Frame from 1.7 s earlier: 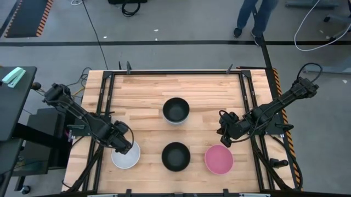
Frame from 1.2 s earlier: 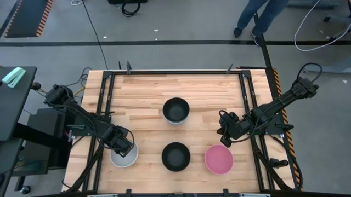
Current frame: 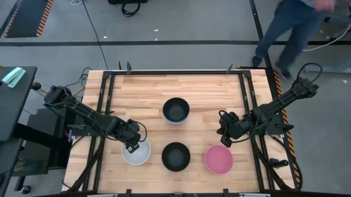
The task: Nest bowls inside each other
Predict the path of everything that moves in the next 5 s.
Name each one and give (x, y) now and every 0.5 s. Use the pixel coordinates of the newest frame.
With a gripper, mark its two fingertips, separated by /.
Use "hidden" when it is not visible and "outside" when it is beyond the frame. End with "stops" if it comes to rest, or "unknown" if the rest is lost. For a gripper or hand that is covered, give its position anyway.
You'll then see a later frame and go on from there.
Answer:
white bowl: (136, 151) (148, 135) (160, 118) (172, 102) (174, 106) (174, 108) (174, 109) (175, 110) stops
robot's left gripper: (132, 140)/(132, 140) (144, 122)/(144, 122) (157, 94)/(157, 94) (168, 96)/(168, 96) (170, 101)/(170, 101) (168, 102)/(168, 102) (169, 104)/(171, 106) (169, 103)/(171, 106) (167, 100)/(170, 103) (164, 90)/(167, 94) (168, 100)/(168, 100)
robot's right gripper: (217, 133)/(218, 131) (216, 131)/(217, 129) (214, 130)/(215, 128) (211, 124)/(212, 123) (207, 118)/(208, 117) stops

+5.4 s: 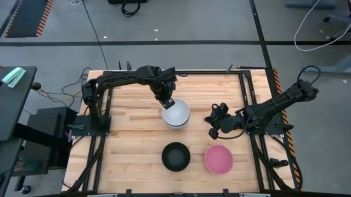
robot's left gripper: (168, 104)/(168, 104) (168, 105)/(169, 105) (170, 102)/(170, 102) (167, 93)/(167, 94) (161, 93)/(161, 94) (159, 104)/(159, 105) (147, 106)/(147, 107) (136, 111)/(137, 112) stops
robot's right gripper: (205, 120)/(205, 118) (203, 120)/(204, 118) (194, 111)/(195, 110) (188, 110)/(188, 110) (191, 114)/(191, 114) (207, 130)/(208, 129) (215, 137)/(216, 136) (221, 144)/(222, 142) (227, 149)/(228, 147) stops

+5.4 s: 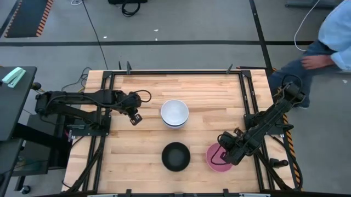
pink bowl: (220, 157) (212, 146) (201, 133) (184, 107) (175, 106) (175, 107) (177, 112) stops
robot's right gripper: (225, 146)/(225, 146) (216, 138)/(217, 138) (205, 118)/(205, 118) (190, 95)/(190, 95) (180, 95)/(180, 95) (180, 99)/(180, 99) (182, 103)/(182, 103) (181, 103)/(181, 102) (180, 103)/(182, 100) (181, 97)/(183, 94) (181, 100)/(181, 100)

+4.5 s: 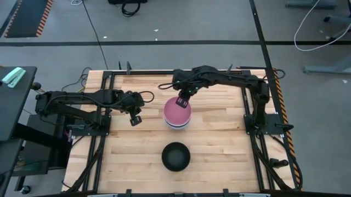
robot's right gripper: (181, 97)/(183, 94) (181, 100)/(181, 100) (181, 98)/(181, 98) (182, 100)/(182, 100) (182, 120)/(182, 120) (188, 147)/(189, 144) (189, 151)/(190, 147) (187, 151)/(188, 147) (187, 151)/(188, 147) stops

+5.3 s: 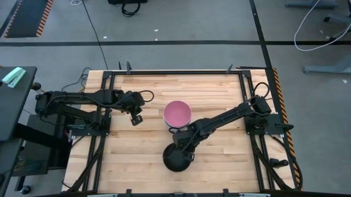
black bowl: (177, 157) (179, 157) (185, 161) (186, 160) (185, 155) (177, 128) (176, 107) (180, 107) (180, 111) stops
robot's right gripper: (187, 150)/(188, 146) (189, 150)/(190, 147) (189, 149)/(189, 149) (189, 148)/(189, 147) (186, 141)/(186, 141) (180, 115)/(180, 115) (185, 92)/(185, 92) (187, 97)/(187, 96) (188, 102)/(188, 102) (185, 103)/(186, 102) (184, 103)/(185, 100)

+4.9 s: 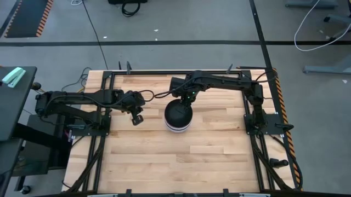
robot's left gripper: (143, 110)/(143, 110) (144, 103)/(145, 104) (152, 97)/(153, 98) (161, 101)/(161, 102) (170, 112)/(170, 112) (173, 104)/(172, 105) (174, 103)/(174, 104) (175, 102)/(175, 103) (174, 101)/(174, 102) (166, 114)/(166, 115) (164, 127)/(164, 129)
robot's right gripper: (184, 105)/(186, 102) (180, 99)/(181, 95) (177, 101)/(177, 100) (184, 102)/(184, 102) (197, 110)/(197, 110) (199, 113)/(199, 113) (198, 114)/(198, 114) (197, 114)/(197, 114) (199, 116)/(199, 116) (215, 130)/(215, 130) (233, 157)/(233, 156)

